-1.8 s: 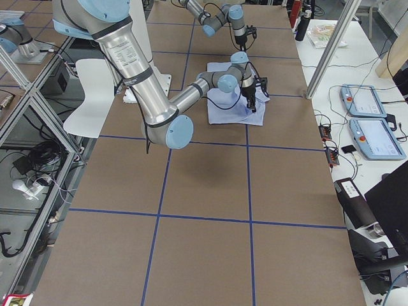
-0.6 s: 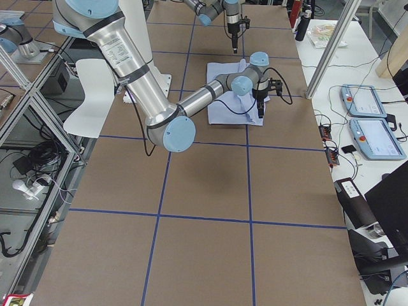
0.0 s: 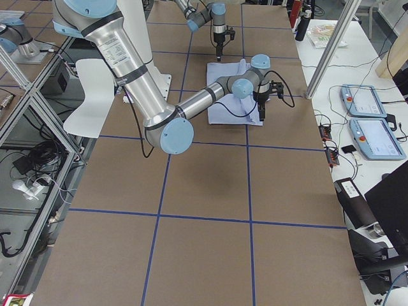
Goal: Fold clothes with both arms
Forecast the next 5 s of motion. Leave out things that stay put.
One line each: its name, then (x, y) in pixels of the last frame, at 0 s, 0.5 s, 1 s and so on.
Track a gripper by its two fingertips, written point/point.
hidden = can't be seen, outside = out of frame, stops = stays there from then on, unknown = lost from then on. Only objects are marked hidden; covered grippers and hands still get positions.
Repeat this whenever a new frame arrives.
light blue shirt: (236, 93) (236, 93) (236, 93) (235, 92) (235, 91) (234, 87) (238, 84) (246, 82) (253, 80) stops
robot's left gripper: (221, 57)/(219, 62) (215, 61)/(213, 66) (212, 64)/(211, 68) (211, 66)/(210, 68) (210, 63)/(210, 63) (227, 54)/(227, 54) (258, 54)/(258, 54) (278, 54)/(278, 54) (275, 50)/(275, 54) (268, 48)/(267, 55) (266, 49)/(265, 55)
robot's right gripper: (260, 109)/(262, 121) (260, 108)/(261, 120) (260, 108)/(261, 120) (260, 109)/(261, 121) (260, 109)/(261, 121) (260, 109)/(261, 121) (259, 109)/(261, 121) (259, 107)/(261, 119) (251, 95)/(249, 106) (236, 87)/(229, 96) (225, 91)/(218, 98)

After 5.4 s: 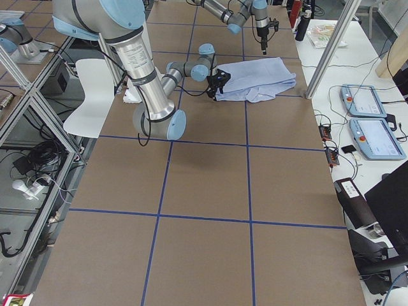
light blue shirt: (253, 80) (253, 80) (253, 80) (253, 80) (254, 80) (249, 81) (238, 85) (233, 87) stops
robot's left gripper: (266, 49)/(264, 55) (266, 49)/(264, 55) (266, 49)/(264, 55) (266, 49)/(264, 55) (266, 49)/(264, 55) (266, 49)/(264, 55) (265, 48)/(263, 54) (265, 48)/(263, 54) (265, 48)/(263, 54) (261, 44)/(258, 50) (262, 37)/(258, 42)
robot's right gripper: (222, 94)/(215, 101) (219, 95)/(213, 101) (218, 96)/(214, 101) (219, 98)/(216, 102) (218, 99)/(218, 99) (216, 96)/(216, 96) (198, 94)/(198, 94) (191, 93)/(191, 94) (210, 85)/(206, 91) (233, 79)/(230, 87) (234, 77)/(233, 83)

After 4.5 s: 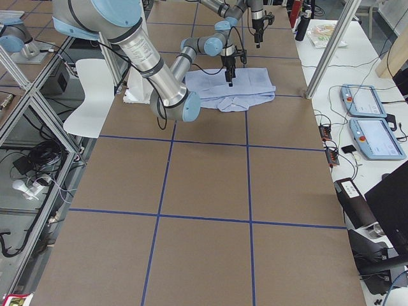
robot's left gripper: (261, 43)/(258, 49) (262, 37)/(258, 42) (262, 37)/(258, 42) (262, 37)/(258, 42) (262, 37)/(258, 42) (262, 37)/(258, 42) (261, 37)/(258, 42) (241, 40)/(239, 43) (215, 51)/(215, 54) (196, 63)/(197, 67) (189, 68)/(190, 72)
robot's right gripper: (234, 78)/(231, 86) (233, 78)/(233, 83) (227, 83)/(228, 87) (225, 87)/(228, 90) (230, 92)/(233, 94) (237, 114)/(244, 116) (239, 108)/(245, 114) (232, 94)/(231, 104) (219, 92)/(214, 104) (216, 93)/(211, 104) (215, 93)/(210, 104)

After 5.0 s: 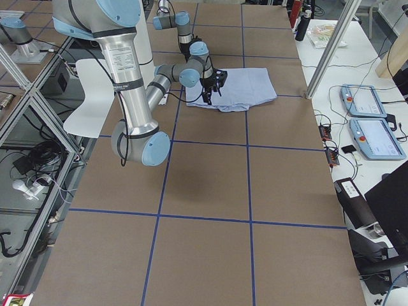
robot's right gripper: (215, 93)/(210, 104) (215, 93)/(210, 104) (215, 93)/(210, 105) (215, 93)/(210, 105) (215, 93)/(210, 105) (209, 92)/(202, 103) (198, 93)/(189, 101) (195, 95)/(185, 101) (194, 97)/(185, 103) stops

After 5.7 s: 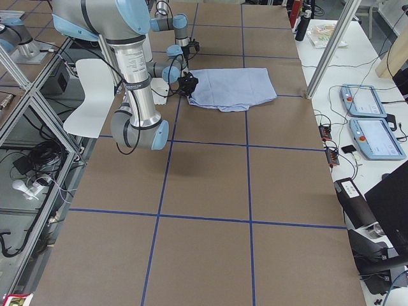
light blue shirt: (231, 89) (224, 88) (217, 87) (215, 87) (219, 86) (223, 86) (225, 87) (227, 87) stops
robot's left gripper: (187, 74)/(187, 74) (186, 71)/(186, 71) (180, 58)/(180, 58) (181, 47)/(181, 47) (211, 51)/(211, 51) (230, 55)/(230, 55) (240, 64)/(240, 64) (245, 67)/(245, 67) (250, 58)/(249, 62) (252, 38)/(249, 44) (253, 10)/(247, 17)
robot's right gripper: (191, 99)/(191, 99) (194, 92)/(193, 92) (185, 82)/(185, 82) (181, 75)/(181, 76) (209, 78)/(209, 78) (232, 83)/(232, 83) (241, 89)/(241, 89) (243, 94)/(243, 94) (253, 87)/(248, 95) (262, 93)/(260, 104) (259, 134)/(263, 149)

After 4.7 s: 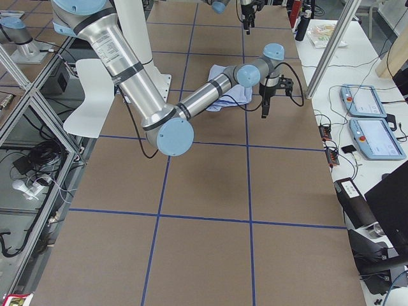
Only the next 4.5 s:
robot's left gripper: (253, 29)/(248, 35) (249, 1)/(243, 8) outside outside outside outside stops
robot's right gripper: (263, 105)/(263, 118) (250, 153)/(256, 170) (215, 185)/(218, 205) (207, 186)/(208, 207) (208, 185)/(208, 206) stops

